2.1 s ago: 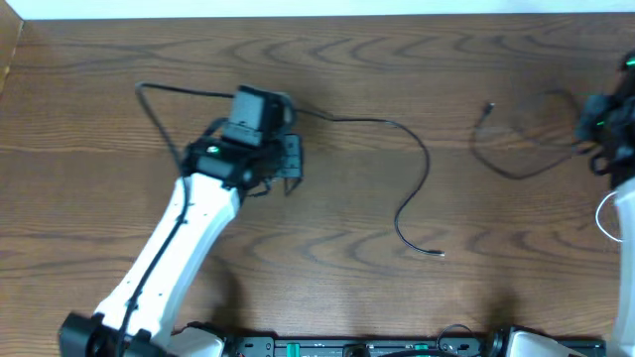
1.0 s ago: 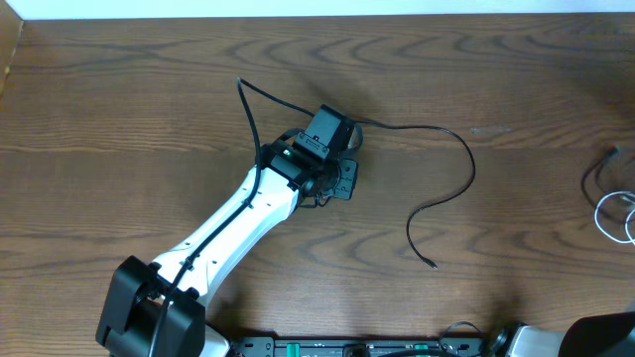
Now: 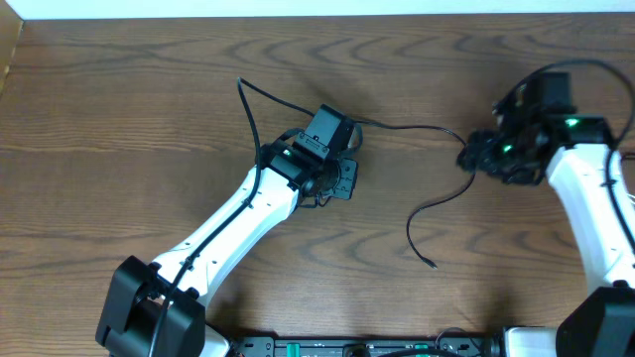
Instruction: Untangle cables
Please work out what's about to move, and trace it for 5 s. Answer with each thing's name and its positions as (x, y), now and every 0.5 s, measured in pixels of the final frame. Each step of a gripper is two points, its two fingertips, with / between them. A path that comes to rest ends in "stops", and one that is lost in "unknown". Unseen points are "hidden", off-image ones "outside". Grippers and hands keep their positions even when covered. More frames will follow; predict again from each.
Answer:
robot's right gripper: (458, 161)/(488, 170) (414, 195)/(437, 204) (413, 206)/(432, 216) (412, 205)/(425, 213) (415, 206)/(424, 211) (418, 206)/(426, 210) (421, 205)/(428, 209) (420, 210)/(421, 210) (403, 191)/(403, 191) (409, 186)/(416, 190) (415, 161)/(431, 166)

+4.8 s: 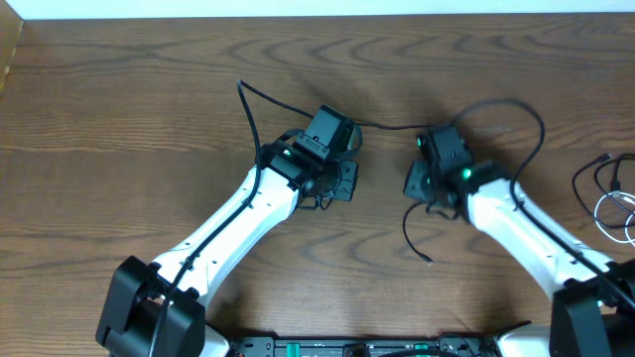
long black cable: (407, 171) (407, 171) (407, 171) (407, 168) (407, 164) (406, 157) (402, 150) (383, 152) (332, 170) (301, 182) (300, 182)
robot's left gripper: (341, 180)/(343, 181) (341, 180)/(343, 181) (341, 180)/(343, 181) (341, 181)/(343, 181) (341, 180)/(343, 181) (378, 155)/(379, 155) (382, 155)/(400, 150) (331, 177)/(361, 175) (282, 168)/(313, 165) (219, 181)/(250, 170) (206, 199)/(218, 194)
robot's right gripper: (413, 181)/(427, 186) (417, 178)/(437, 186) (411, 198)/(428, 205) (414, 202)/(425, 207) (420, 205)/(420, 205) (404, 182)/(404, 182) (436, 168)/(436, 168) (404, 159)/(404, 159) (360, 175)/(360, 175) (344, 178)/(344, 178) (349, 175)/(349, 175)

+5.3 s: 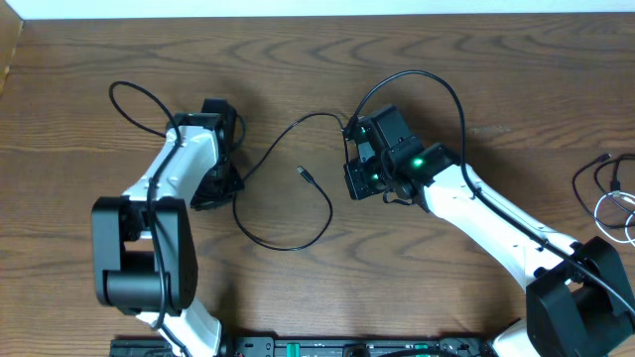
long black cable: (300, 182) (300, 182) (300, 182) (310, 182) (333, 181) (347, 184) (350, 186) stops
robot's left gripper: (210, 207)/(213, 206) (212, 209)/(213, 208) (219, 220)/(221, 219) (245, 214)/(247, 213) (274, 215)/(275, 215) (291, 220)/(292, 219) stops
robot's right gripper: (349, 175)/(349, 175) (349, 176)/(349, 176) (349, 176)/(349, 176) (349, 176)/(349, 176) (359, 192)/(359, 192) (373, 203)/(373, 203) (378, 218)/(380, 218) (377, 219)/(380, 219) (381, 223)/(384, 224) (368, 214)/(378, 217) (373, 221)/(382, 224)

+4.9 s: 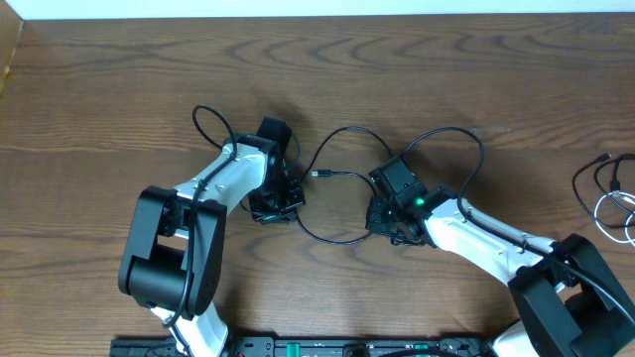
long black cable: (351, 188) (353, 192) (358, 188) (369, 180) (361, 182) (335, 194) (335, 194) (336, 194) (336, 194) (337, 194) (346, 194)
robot's left gripper: (291, 220)/(292, 219) (291, 220)/(292, 219) (288, 221)/(296, 219) (267, 207)/(288, 198) (263, 201)/(287, 191) (258, 200)/(282, 190) (246, 207)/(273, 197) (245, 218)/(272, 208) (246, 214)/(274, 206) (248, 216)/(276, 209) (252, 221)/(280, 215)
robot's right gripper: (372, 221)/(383, 224) (378, 224)/(378, 224) (377, 217)/(377, 217) (413, 179)/(413, 179) (401, 190)/(401, 190) (367, 212)/(370, 213) (358, 221)/(369, 222) (358, 218)/(375, 220) stops

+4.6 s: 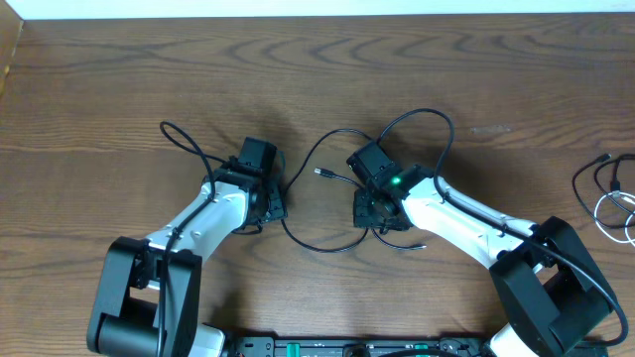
long black cable: (337, 194) (348, 194) (354, 197) (356, 198) (367, 187) (471, 167) (610, 151) (621, 157) (599, 164) (595, 171) (595, 171)
robot's left gripper: (248, 217)/(276, 210) (256, 222)/(285, 217) (270, 226)/(299, 223) (270, 226)/(299, 223) (267, 217)/(297, 210) (261, 213)/(291, 205) (261, 214)/(290, 206) (260, 215)/(290, 207) (260, 216)/(290, 208) (262, 211)/(291, 204) (247, 201)/(283, 195)
robot's right gripper: (359, 216)/(380, 218) (360, 220)/(381, 221) (376, 225)/(376, 225) (376, 225)/(376, 225) (395, 203)/(395, 203) (493, 135)/(493, 135) outside outside outside (581, 112)/(618, 141) (456, 132)/(504, 134)

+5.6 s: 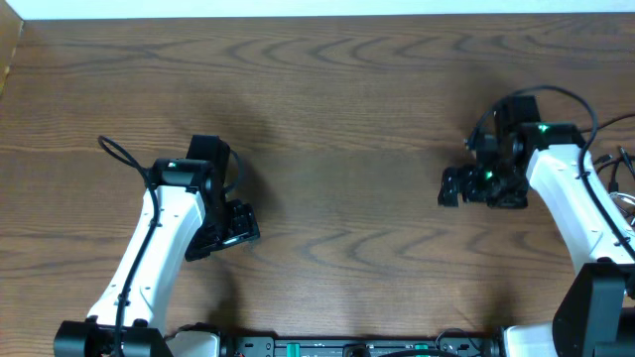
robot's left gripper: (209, 252)/(249, 240) (206, 252)/(247, 239) (193, 247)/(243, 236) stops
robot's right gripper: (441, 199)/(487, 202) (431, 222)/(477, 223) (420, 201)/(474, 194) (432, 200)/(488, 194) (434, 203)/(489, 197) (463, 163)/(520, 160) (477, 174)/(537, 167) (474, 191)/(533, 184) (464, 200)/(522, 192) (468, 200)/(523, 198) (469, 200)/(523, 199)

